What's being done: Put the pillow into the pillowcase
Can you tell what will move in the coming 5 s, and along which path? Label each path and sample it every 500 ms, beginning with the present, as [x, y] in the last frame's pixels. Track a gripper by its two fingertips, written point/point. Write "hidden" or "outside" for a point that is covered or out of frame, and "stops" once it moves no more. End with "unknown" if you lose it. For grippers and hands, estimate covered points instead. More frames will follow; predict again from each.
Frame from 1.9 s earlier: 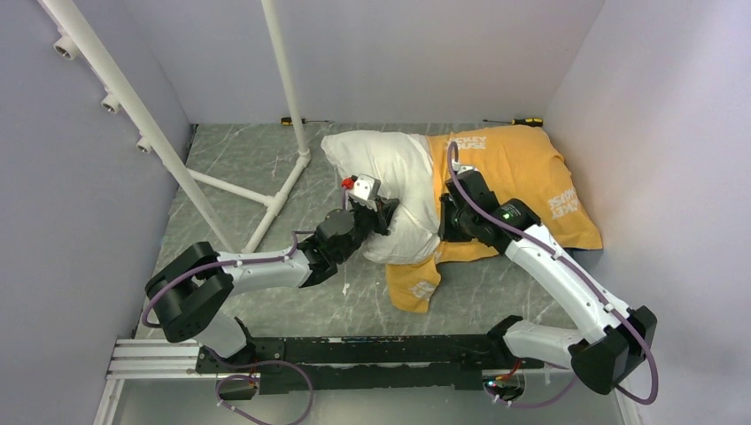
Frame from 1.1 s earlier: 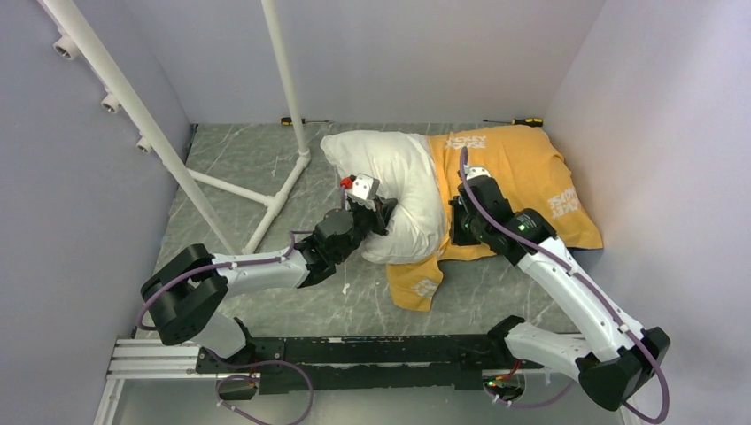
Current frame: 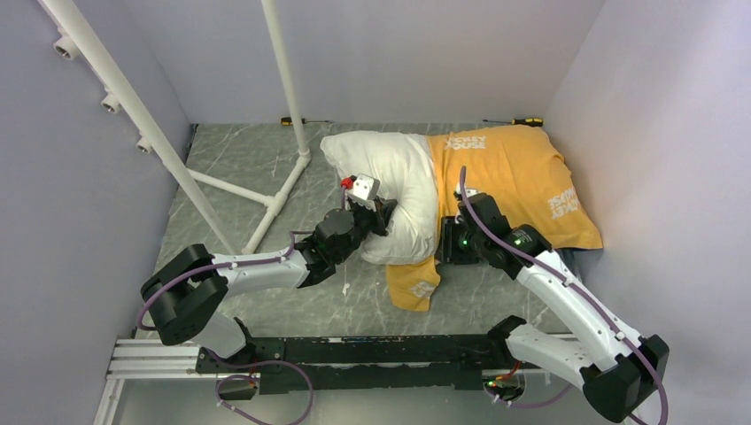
white pillow: [448, 194] [448, 194] [448, 193] [447, 190] [445, 188] [446, 183] [458, 179] [474, 188] [452, 199] [422, 211] [422, 229]
orange and blue pillowcase: [502, 197] [501, 197] [502, 197] [502, 198] [497, 198] [496, 193] [501, 191] [503, 208] [479, 222] [452, 234] [451, 247]
robot's left gripper: [396, 201]/[396, 201] [395, 201]/[395, 201] [393, 201]/[393, 201] [401, 192]/[402, 192] [335, 184]/[368, 185] [368, 230]/[384, 222] [435, 200]/[436, 200] [458, 192]/[459, 193] [415, 194]/[416, 195] [369, 187]/[370, 188] [359, 226]/[360, 227]
robot's right gripper: [436, 255]/[450, 255] [421, 257]/[440, 257] [434, 260]/[435, 260] [418, 252]/[419, 251] [412, 241]/[413, 241] [409, 242]/[410, 242] [405, 211]/[406, 211] [394, 206]/[395, 206] [367, 211]/[367, 211] [337, 209]/[342, 210] [412, 185]/[446, 183]

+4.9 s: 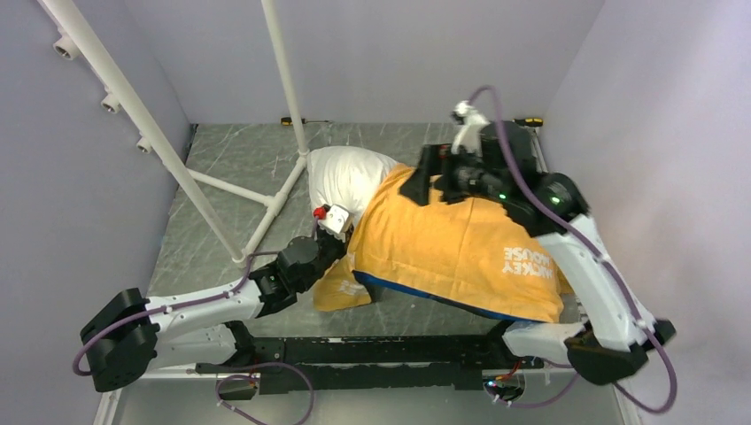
white pillow: [422, 229] [420, 232] [420, 232] [419, 233] [419, 234] [419, 232] [422, 223] [424, 214] [425, 205] [426, 197] [427, 191]
orange and blue pillowcase: [452, 247] [448, 249] [448, 249] [448, 250] [448, 250] [448, 249] [447, 239] [446, 230] [449, 219] [452, 206] [456, 195]
robot's left gripper: [360, 225]/[361, 226] [359, 231]/[360, 232] [359, 232]/[360, 233] [358, 234]/[359, 235] [357, 236]/[358, 237] [356, 237]/[357, 237] [354, 238]/[355, 238] [354, 207]/[355, 207] [356, 186]/[357, 186] [357, 197]/[358, 197] [371, 200]/[372, 200]
robot's right gripper: [401, 189]/[433, 184] [459, 210]/[481, 213] [466, 199]/[467, 199] [456, 186]/[485, 191] [464, 207]/[464, 207] [451, 191]/[452, 191] [439, 205]/[466, 204] [423, 231]/[442, 225] [425, 258]/[451, 264] [439, 210]/[469, 219] [470, 185]/[494, 202]

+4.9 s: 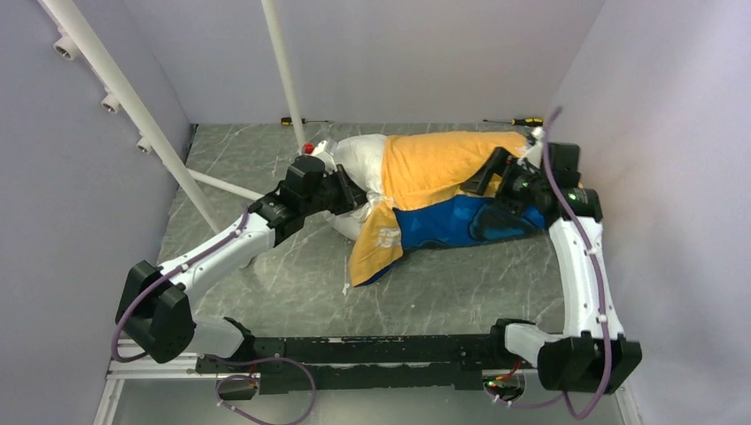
white pillow: [427, 190] [429, 194] [425, 185] [420, 176] [409, 175] [393, 177] [376, 178] [374, 173] [371, 169] [382, 177] [392, 184]
orange and blue pillowcase: [455, 195] [458, 200] [454, 186] [444, 172] [433, 166] [421, 161] [410, 155] [404, 151] [398, 148] [399, 154] [405, 163]
robot's left gripper: [370, 200]/[371, 199] [373, 205]/[374, 204] [376, 198]/[377, 198] [364, 197]/[365, 197] [380, 177]/[381, 177] [359, 153]/[360, 153] [319, 162]/[320, 161] [307, 155]/[308, 154] [318, 164]/[319, 163] [325, 172]/[326, 172] [325, 203]/[326, 202]
robot's right gripper: [463, 185]/[489, 202] [487, 187]/[494, 196] [459, 170]/[459, 170] [368, 164]/[368, 164] [416, 144]/[417, 144] [381, 113]/[389, 117] [427, 111]/[458, 118] [441, 202]/[460, 219] [408, 192]/[419, 207] [420, 168]/[420, 169] [445, 157]/[464, 172]

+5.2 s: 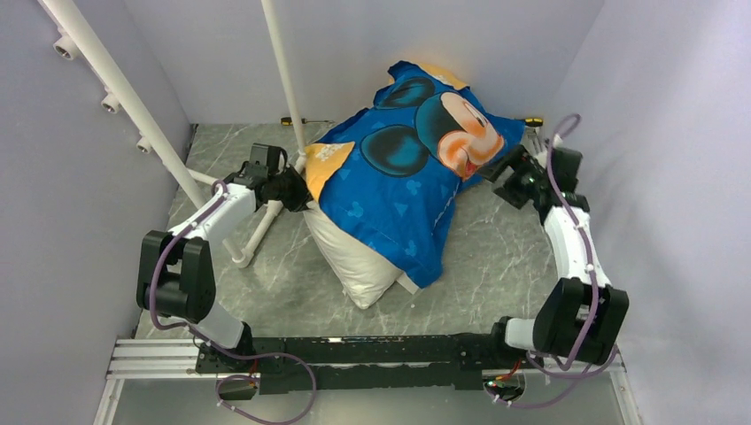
white pillow: [394, 186] [394, 186] [391, 185] [390, 183] [389, 183] [383, 181] [387, 174] [394, 165] [397, 153] stops
orange and blue pillowcase: [408, 167] [408, 167] [409, 168] [410, 168] [411, 166] [402, 157] [408, 151] [419, 146] [433, 139] [426, 143] [414, 149]
robot's left gripper: [323, 202]/[324, 202] [323, 202]/[324, 201] [323, 197]/[324, 196] [322, 190]/[323, 189] [303, 194]/[321, 180] [294, 229]/[318, 211] [355, 245]/[359, 241] [367, 186]/[367, 185] [372, 150]/[372, 150] [351, 149]/[351, 148] [323, 141]/[323, 140]
robot's right gripper: [476, 171]/[493, 189] [449, 196]/[455, 215] [444, 201]/[444, 202] [437, 230]/[447, 249] [417, 231]/[417, 231] [416, 193]/[416, 194] [410, 197]/[410, 197] [401, 185]/[401, 185] [386, 135]/[386, 135] [354, 144]/[355, 144] [364, 158]/[364, 159]

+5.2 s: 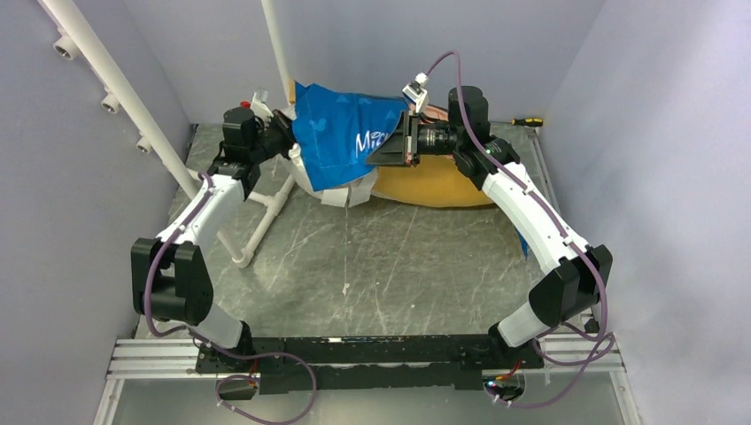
white pillow: [394, 153] [400, 167] [405, 182] [407, 183] [411, 182] [419, 181] [422, 174] stops
orange and blue pillowcase: [411, 150] [429, 167] [447, 184] [447, 185] [447, 182] [449, 181] [456, 174] stops
robot's left gripper: [323, 135]/[324, 135] [369, 127]/[369, 127] [312, 132]/[346, 131] [280, 169]/[318, 171] [315, 212]/[345, 202] [356, 177]/[363, 174] [363, 151]/[364, 151] [364, 152]/[364, 151] [364, 152]/[365, 151] [365, 153]/[365, 153] [380, 154]/[380, 154]
robot's right gripper: [364, 161]/[364, 161] [362, 149]/[363, 149] [383, 145]/[383, 146] [382, 148]/[382, 148] [381, 139]/[381, 140] [382, 136]/[382, 137] [380, 137]/[394, 144] [383, 148]/[399, 148] [395, 138]/[396, 139] [384, 142]/[384, 142] [375, 144]/[376, 144]

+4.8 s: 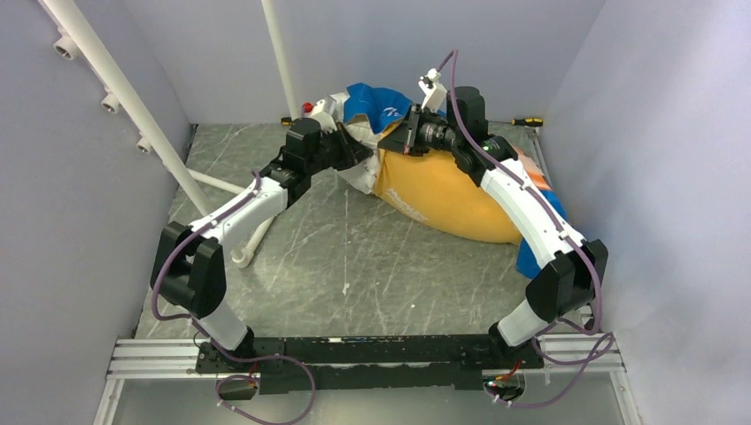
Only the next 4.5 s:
white pillow: [424, 173] [417, 177] [402, 167] [426, 141] [433, 135] [427, 181] [427, 198] [427, 204] [427, 204] [427, 198]
orange and blue pillowcase: [458, 175] [458, 177] [462, 160] [485, 129] [488, 119] [477, 168] [476, 184] [477, 190] [478, 189] [479, 184]
robot's left gripper: [373, 152]/[373, 152] [385, 154]/[385, 154] [420, 153]/[420, 154] [434, 136]/[434, 137] [443, 133]/[443, 134] [446, 184]/[446, 185] [419, 193]/[420, 194] [413, 187]/[414, 188] [413, 185]/[413, 185] [409, 180]/[409, 181]
robot's right gripper: [377, 144]/[378, 144] [368, 120]/[368, 120] [368, 114]/[368, 114] [362, 109]/[362, 109] [348, 119]/[348, 119] [367, 137]/[367, 137] [353, 159]/[362, 166] [402, 163]/[435, 156] [384, 216]/[415, 204] [397, 205]/[397, 204]

